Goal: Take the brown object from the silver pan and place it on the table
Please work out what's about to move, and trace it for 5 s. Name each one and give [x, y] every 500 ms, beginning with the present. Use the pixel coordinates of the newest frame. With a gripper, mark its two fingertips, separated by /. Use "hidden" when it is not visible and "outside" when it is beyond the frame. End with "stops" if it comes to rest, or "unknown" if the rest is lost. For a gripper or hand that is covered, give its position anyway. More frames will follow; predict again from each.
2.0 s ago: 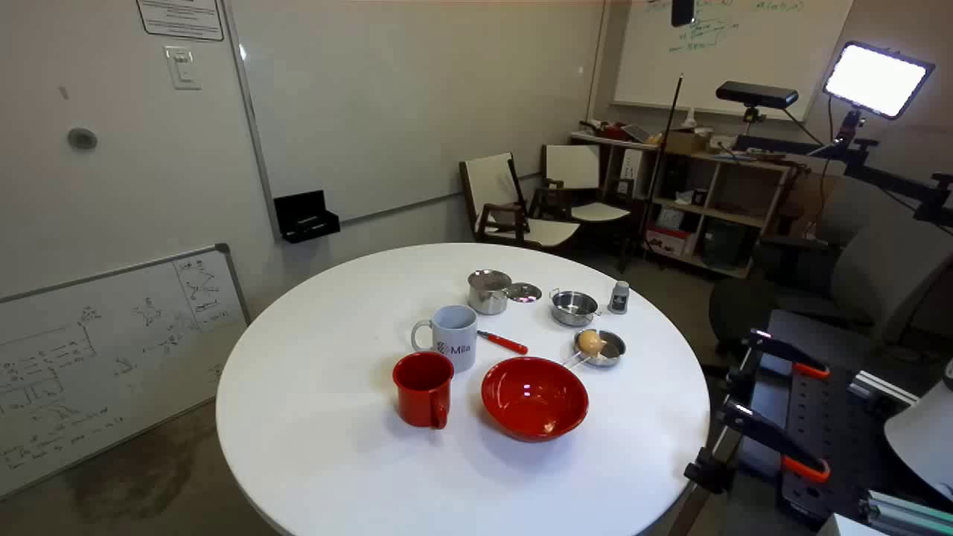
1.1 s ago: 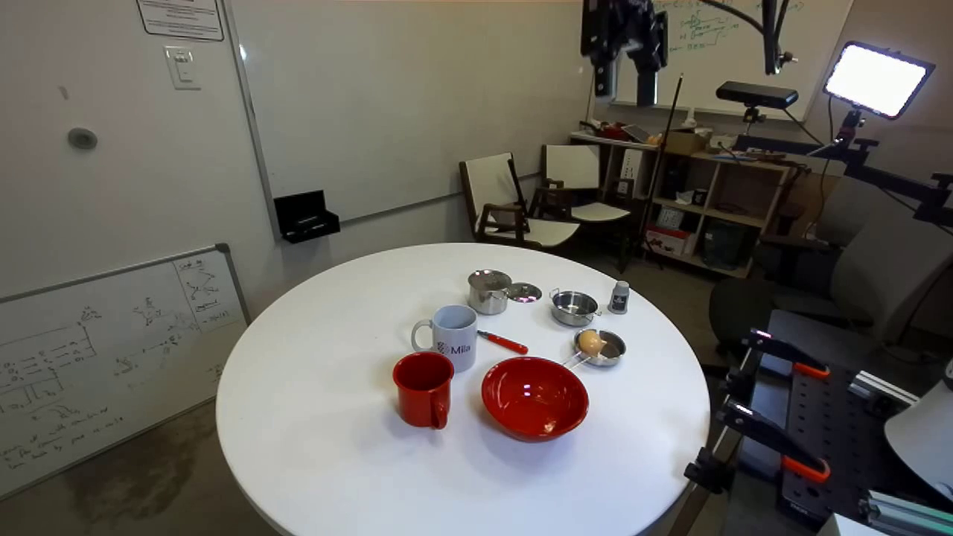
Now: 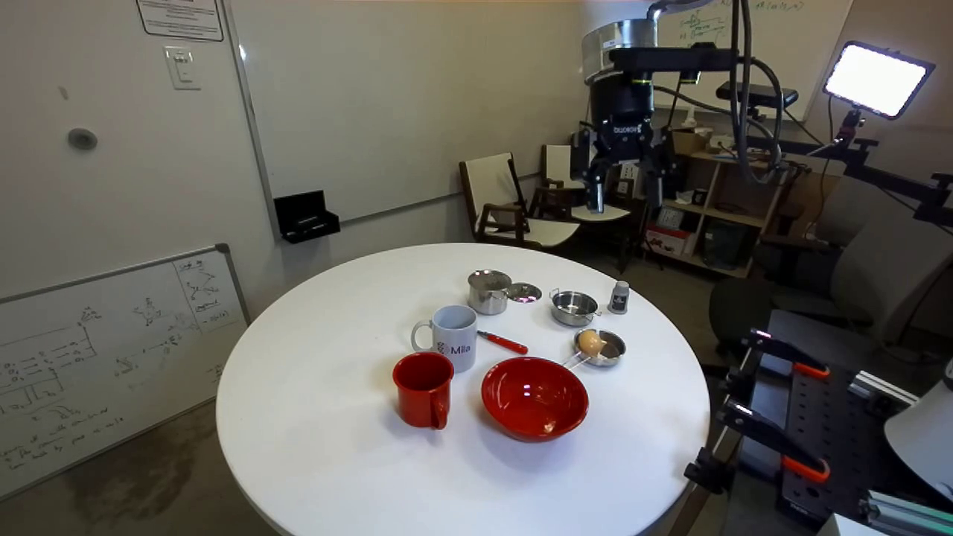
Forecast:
gripper: [652, 207]/[598, 214] [630, 232]/[578, 237] [620, 281]/[570, 281] [623, 318]/[574, 315] [622, 327]/[573, 323] [626, 330]/[578, 329] [622, 333]/[577, 335] [618, 340]/[574, 341] [615, 340]/[574, 341] stops

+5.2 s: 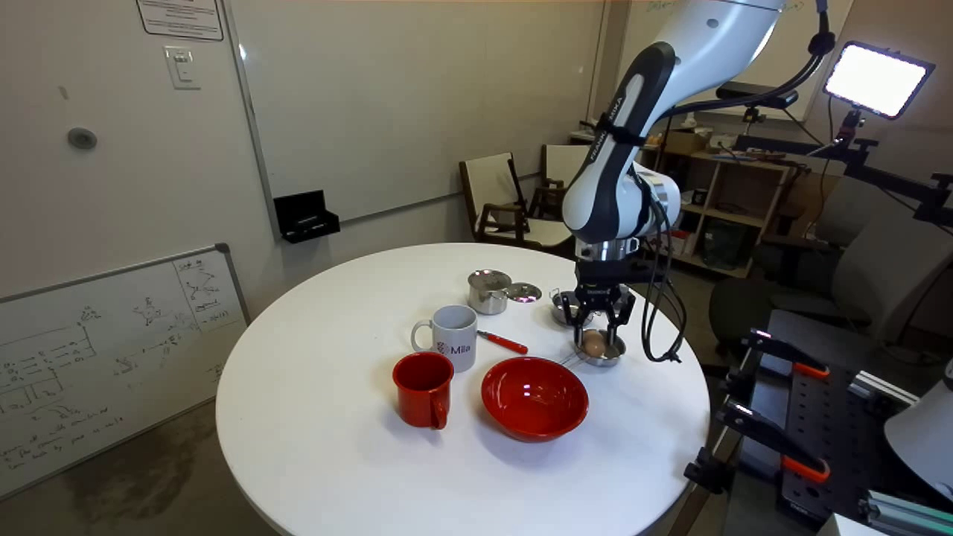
brown egg: [593, 344] [595, 344] [596, 344] [595, 343] [593, 339] [587, 325] [579, 314] [562, 312] [544, 319] stops
gripper: [608, 342]/[580, 343] [610, 345]/[581, 346] [608, 349]/[586, 349] [608, 349]/[585, 349] [605, 346]/[583, 346] [600, 332]/[578, 333] [590, 319]/[568, 322] [573, 316]/[553, 320] [556, 322]/[536, 326] [550, 327]/[531, 332] [548, 325]/[529, 330]

